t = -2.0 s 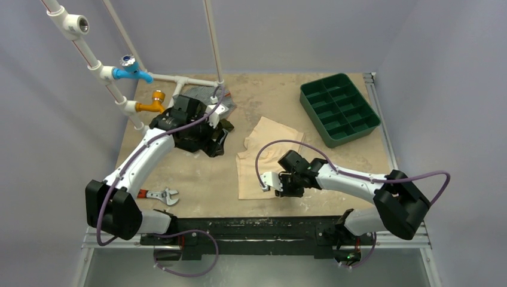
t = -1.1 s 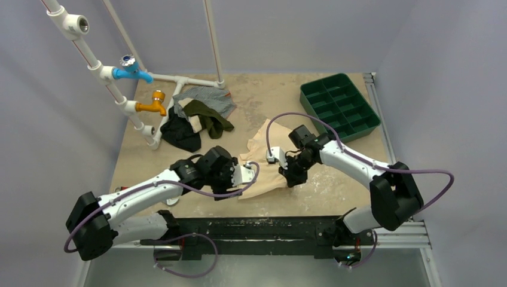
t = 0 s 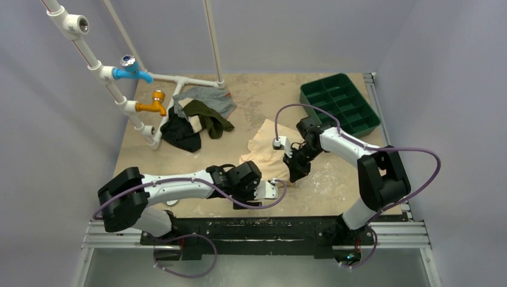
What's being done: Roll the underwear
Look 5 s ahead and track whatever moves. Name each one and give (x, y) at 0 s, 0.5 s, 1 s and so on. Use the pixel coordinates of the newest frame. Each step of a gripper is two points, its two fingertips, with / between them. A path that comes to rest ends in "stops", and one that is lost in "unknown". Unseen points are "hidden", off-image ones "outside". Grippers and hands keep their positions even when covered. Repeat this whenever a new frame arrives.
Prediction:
beige underwear: (272, 154) (272, 154) (276, 158) (274, 166) (276, 166) (279, 158) (279, 155) (278, 155) (274, 152) stops
robot's left gripper: (247, 187)/(247, 204) (249, 193)/(249, 194) (253, 197)/(253, 197) (256, 204)/(256, 204) (260, 167)/(260, 167) (265, 142)/(265, 142) (265, 140)/(265, 140) (264, 139)/(264, 139) (256, 137)/(256, 137) stops
robot's right gripper: (291, 181)/(291, 181) (291, 181)/(291, 181) (298, 189)/(298, 189) (302, 191)/(302, 191) (301, 163)/(301, 163) (306, 149)/(306, 149) (304, 147)/(304, 147) (301, 144)/(301, 144) (294, 142)/(297, 139) (291, 138)/(296, 134) (290, 137)/(294, 134)

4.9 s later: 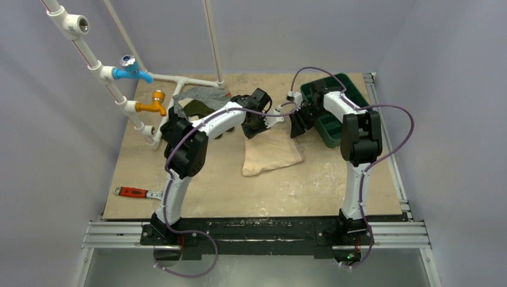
beige underwear: (272, 151) (271, 151) (269, 153) (269, 157) (268, 155) (265, 150) (259, 150) (254, 149) (254, 149) (255, 151) (256, 153)
robot's left gripper: (252, 137)/(252, 137) (252, 138)/(252, 138) (252, 139)/(252, 139) (251, 148)/(251, 148) (252, 138)/(252, 138) (247, 136)/(247, 136) (238, 137)/(238, 137) (226, 140)/(230, 145) (219, 138)/(229, 148) (210, 136)/(223, 147) (202, 135)/(216, 145)
robot's right gripper: (291, 137)/(294, 134) (289, 139)/(291, 137) (290, 140)/(290, 140) (295, 151)/(295, 151) (293, 136)/(293, 136) (286, 131)/(286, 131) (275, 131)/(276, 131) (276, 131)/(278, 129) (270, 148)/(272, 143) (248, 158)/(249, 152) (241, 168)/(242, 165)

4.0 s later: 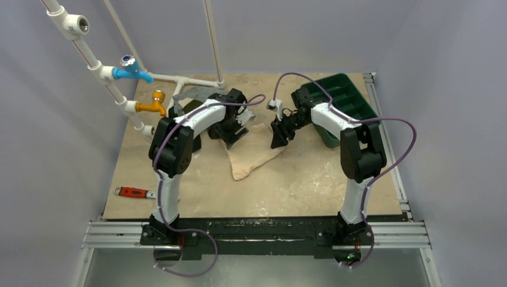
beige underwear: (253, 149) (255, 151) (256, 153) (257, 155) (259, 157) (260, 159) (261, 161) (263, 163) (264, 165) (265, 167) (266, 169)
robot's left gripper: (219, 138)/(229, 148) (211, 136)/(223, 147) (202, 135)/(216, 145) (202, 133)/(217, 144) (238, 140)/(250, 147) (261, 146)/(269, 147) (265, 145)/(272, 146) (266, 147)/(271, 148) (267, 149)/(271, 150) (271, 151)/(271, 151) (272, 147)/(272, 147)
robot's right gripper: (271, 147)/(273, 143) (248, 158)/(249, 152) (240, 168)/(242, 165) (279, 187)/(280, 183) (301, 173)/(303, 167) (302, 165)/(304, 161) stops

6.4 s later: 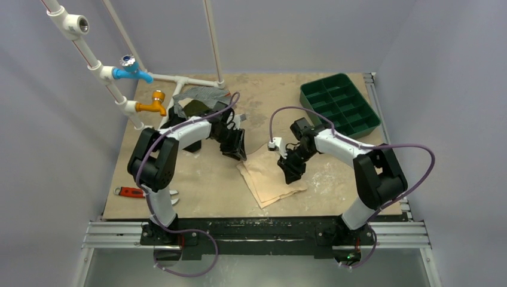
beige underwear: (270, 174) (272, 175) (273, 176) (275, 177) (277, 178) (278, 179) (280, 181) (282, 182) (283, 183) stops
robot's left gripper: (241, 160)/(246, 160) (229, 149)/(239, 152) (217, 135)/(228, 143) (209, 134)/(222, 140) (203, 133)/(216, 139) (203, 133)/(217, 139) (198, 133)/(212, 138) (182, 135)/(197, 138) (196, 144)/(212, 150) (228, 156)/(240, 164) (239, 164)/(250, 169)
robot's right gripper: (286, 183)/(287, 179) (296, 187)/(296, 183) (326, 165)/(327, 158) (283, 158)/(286, 151) (269, 169)/(272, 163) (274, 168)/(276, 163) (271, 169)/(271, 168) (246, 177)/(246, 176) (264, 187)/(264, 187) (272, 179)/(272, 179) (273, 177)/(273, 177)

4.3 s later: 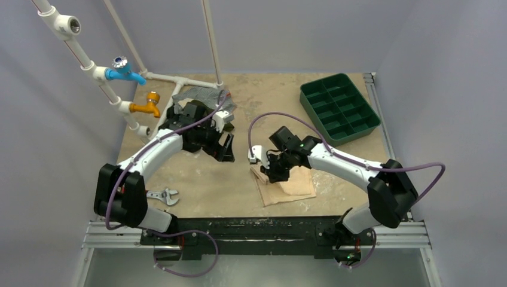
beige underwear: (284, 183) (285, 184) (286, 185) (287, 185) (288, 186) (289, 187) (290, 188) (291, 188) stops
robot's left gripper: (221, 151)/(234, 160) (234, 165)/(246, 170) (238, 165)/(250, 171) (239, 159)/(250, 173) (242, 158)/(253, 171) (243, 158)/(254, 171) (243, 158)/(255, 171) (244, 158)/(256, 171) (245, 156)/(258, 170) (245, 156)/(257, 169) (252, 160)/(262, 172)
robot's right gripper: (270, 182)/(270, 182) (273, 179)/(273, 179) (273, 174)/(273, 174) (273, 175)/(273, 175) (274, 173)/(274, 173) (276, 173)/(276, 173) (278, 177)/(278, 177) (277, 193)/(277, 193) (274, 203)/(274, 203) (279, 200)/(279, 200) (283, 201)/(283, 201)

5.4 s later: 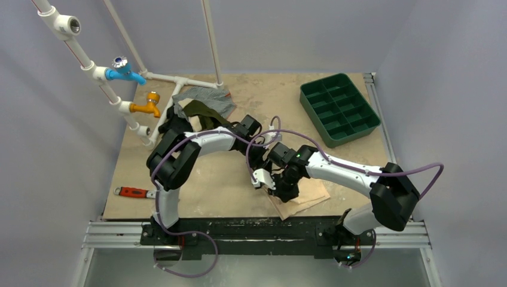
robot's left gripper: (264, 173)/(271, 181) (262, 183)/(268, 184) (263, 188)/(268, 185) (266, 188)/(271, 185) (269, 191)/(273, 189) (270, 192)/(272, 190) (270, 192)/(271, 191) (270, 190)/(270, 190) (264, 182)/(264, 182) (260, 181)/(262, 180) (263, 185)/(265, 183)
robot's right gripper: (283, 202)/(283, 202) (284, 201)/(284, 201) (282, 194)/(282, 194) (285, 188)/(285, 188) (287, 186)/(287, 186) (288, 188)/(288, 188) (289, 190)/(289, 190) (291, 194)/(291, 194) (277, 202)/(277, 202) stops

